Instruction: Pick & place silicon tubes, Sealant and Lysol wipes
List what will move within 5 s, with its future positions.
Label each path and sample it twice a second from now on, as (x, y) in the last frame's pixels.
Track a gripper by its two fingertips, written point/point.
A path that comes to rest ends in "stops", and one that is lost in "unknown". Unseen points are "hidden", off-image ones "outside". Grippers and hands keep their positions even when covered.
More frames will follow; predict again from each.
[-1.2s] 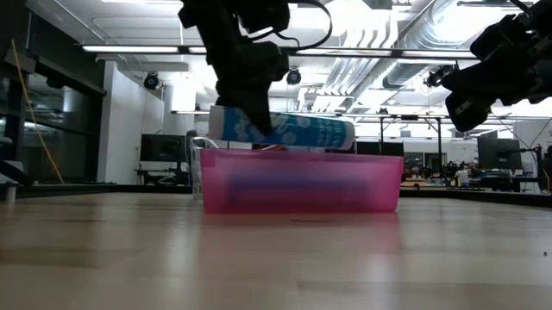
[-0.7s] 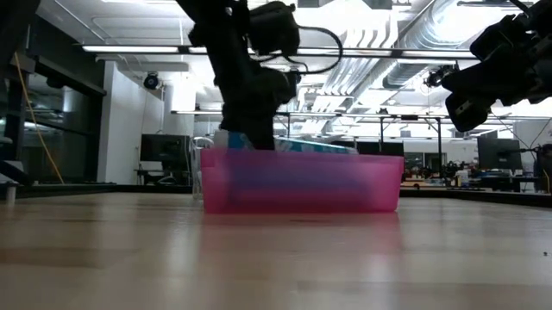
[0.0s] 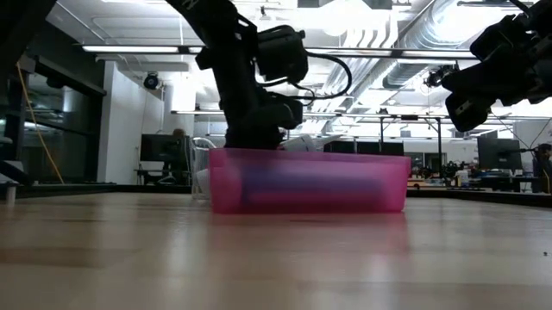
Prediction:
blue and white cylindrical container: (306, 183) (310, 186) (314, 192) stops
robot's left gripper: (264, 193)/(271, 193) (264, 190)/(279, 190) (289, 163)/(303, 159) (334, 113)/(340, 105) (373, 58)/(373, 58) (318, 40)/(318, 40) (235, 33)/(235, 33) (182, 31)/(182, 31) (153, 35)/(153, 35) (136, 55)/(136, 55) (133, 79)/(133, 79)

